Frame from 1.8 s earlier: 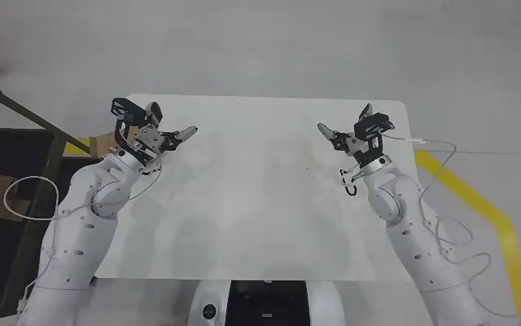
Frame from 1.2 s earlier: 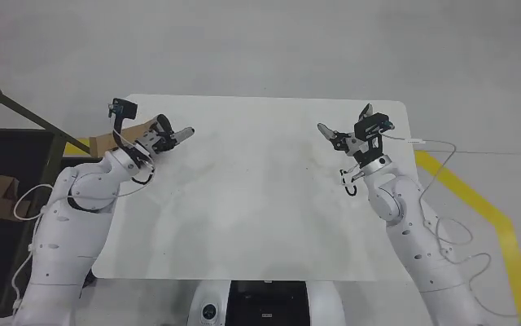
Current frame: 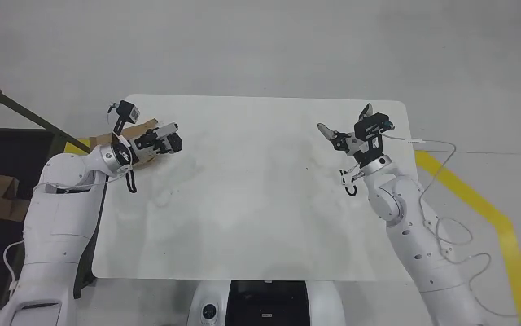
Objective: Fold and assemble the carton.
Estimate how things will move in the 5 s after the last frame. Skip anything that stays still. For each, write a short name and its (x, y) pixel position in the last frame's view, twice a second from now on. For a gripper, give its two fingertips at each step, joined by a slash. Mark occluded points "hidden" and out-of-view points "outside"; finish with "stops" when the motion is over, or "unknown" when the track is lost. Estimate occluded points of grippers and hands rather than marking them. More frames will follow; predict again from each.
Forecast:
brown cardboard carton: (130, 146) (130, 146) (130, 146) (130, 146) (130, 146) (130, 146) (130, 143) (114, 126) (155, 116) (199, 122) (229, 135)
robot's left gripper: (181, 140)/(176, 126) (161, 129)/(133, 105) (96, 116)/(48, 95) (63, 130)/(17, 108) (75, 155)/(53, 129) (99, 158)/(87, 130) (98, 142)/(97, 138) (78, 111)/(78, 111) (105, 83)/(104, 83) (181, 92)/(181, 92) (207, 102)/(207, 101)

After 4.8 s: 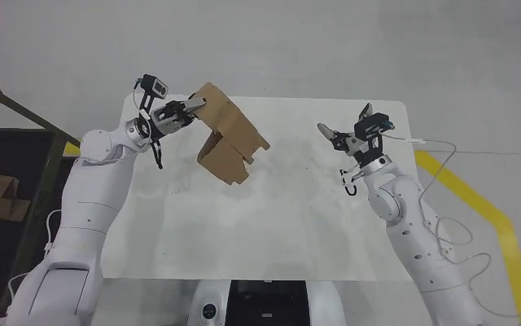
brown cardboard carton: (229, 134) (229, 136) (230, 144) (237, 148) (242, 156) (239, 156) (243, 155) (255, 132) (268, 109) (261, 103) (256, 107)
robot's left gripper: (207, 101)/(206, 100) (207, 102)/(207, 101) (210, 110)/(210, 110) (220, 113)/(220, 112) (228, 119)/(228, 119) (225, 117)/(225, 117) (226, 115)/(225, 114) (217, 114)/(194, 93) (232, 125)/(220, 109) (243, 130)/(235, 116) (245, 121)/(243, 117)
robot's right gripper: (315, 128)/(359, 106) (312, 132)/(352, 111) (283, 155)/(292, 138) (279, 152)/(285, 141) (267, 158)/(265, 151) (263, 156)/(258, 152) (262, 152)/(262, 152) (282, 119)/(282, 119) (297, 104)/(296, 104) (280, 111)/(280, 111) (275, 115)/(275, 115)

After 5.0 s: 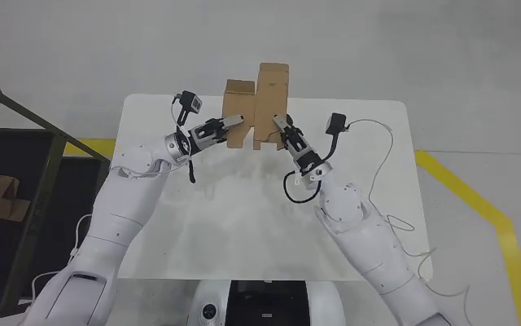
brown cardboard carton: (256, 107) (256, 109) (244, 154) (243, 162) (245, 156) (262, 121) (256, 119) (251, 120) (246, 120) (239, 130) (234, 148)
robot's left gripper: (245, 121)/(243, 117) (241, 122)/(241, 122) (226, 156)/(226, 156) (224, 163)/(224, 163) (220, 157)/(219, 156) (202, 115)/(177, 101) (217, 120)/(203, 108) (220, 117)/(207, 104) (221, 107)/(220, 106) (212, 107)/(212, 107) (217, 135)/(217, 135)
robot's right gripper: (275, 115)/(275, 115) (286, 112)/(279, 126) (290, 130)/(279, 144) (277, 149)/(269, 156) (271, 148)/(271, 148) (287, 124)/(287, 124) (278, 125)/(278, 125) (273, 126)/(273, 126) (268, 127)/(268, 128) (288, 121)/(279, 132) (286, 153)/(275, 160)

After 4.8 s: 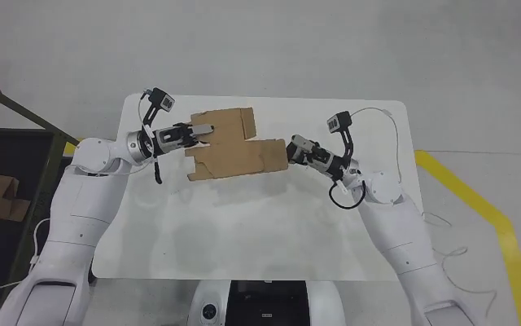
brown cardboard carton: (233, 147) (235, 151) (238, 156) (240, 156) (247, 148) (245, 151) (244, 155) (243, 156) (242, 154) stops
robot's left gripper: (215, 128)/(215, 128) (220, 135)/(220, 135) (223, 137)/(223, 137) (225, 139)/(225, 138) (220, 133)/(215, 128) (211, 132)/(194, 120) (218, 136)/(201, 125) (218, 133)/(209, 124) (221, 131)/(220, 128) (222, 131)/(221, 131) (220, 133)/(220, 133)
robot's right gripper: (295, 138)/(283, 148) (280, 160)/(268, 166) (267, 162)/(262, 164) (263, 165)/(263, 165) (269, 157)/(269, 157) (270, 161)/(270, 161) (267, 165)/(267, 165) (265, 165)/(265, 165) (265, 164)/(265, 164) (265, 161)/(265, 161) (291, 139)/(285, 138)

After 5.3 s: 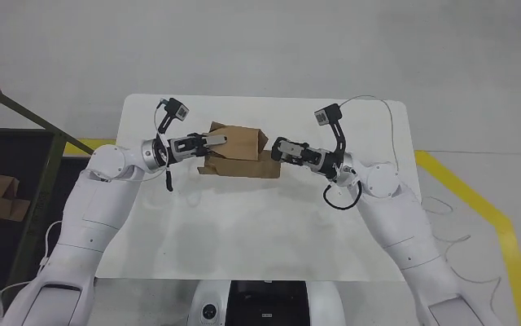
brown cardboard carton: (239, 151) (243, 155) (245, 154) (248, 155) (248, 154) (248, 152) (247, 156) (248, 155) (247, 155) (239, 164) (243, 152)
robot's left gripper: (227, 139)/(227, 139) (231, 143)/(231, 143) (231, 140)/(231, 140) (231, 141)/(231, 141) (231, 141)/(231, 141) (227, 142)/(207, 133) (234, 150)/(208, 141) (232, 143)/(206, 134) (217, 138)/(194, 126) (218, 133)/(193, 121) (219, 134)/(197, 120)
robot's right gripper: (281, 146)/(270, 146) (268, 146)/(259, 150) (259, 149)/(250, 153) (252, 147)/(249, 149) (250, 147)/(250, 148) (250, 146)/(250, 146) (245, 150)/(245, 150) (247, 149)/(247, 149) (248, 150)/(248, 150) (238, 163)/(238, 163) (246, 144)/(246, 144)

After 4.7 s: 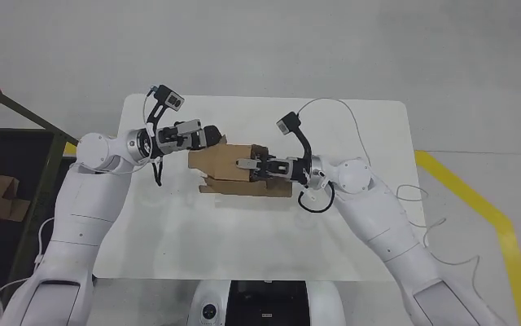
brown cardboard carton: (236, 167) (248, 142) (251, 135) (252, 130) (250, 130) (247, 134) (244, 138) (242, 141) (243, 141) (250, 135) (256, 134)
robot's left gripper: (221, 138)/(199, 124) (221, 139)/(199, 125) (226, 149)/(204, 135) (232, 150)/(210, 136) (218, 139)/(193, 124) (207, 130)/(184, 114) (219, 135)/(189, 115) (223, 138)/(193, 117) (226, 143)/(197, 123) (221, 140)/(189, 121) (221, 142)/(190, 124)
robot's right gripper: (236, 163)/(236, 163) (251, 137)/(251, 137) (255, 125)/(255, 125) (250, 130)/(250, 130) (257, 124)/(257, 124) (256, 131)/(256, 131) (251, 138)/(250, 138) (246, 141)/(246, 141) (244, 143)/(243, 143) (259, 128)/(258, 128) (263, 130)/(263, 130)

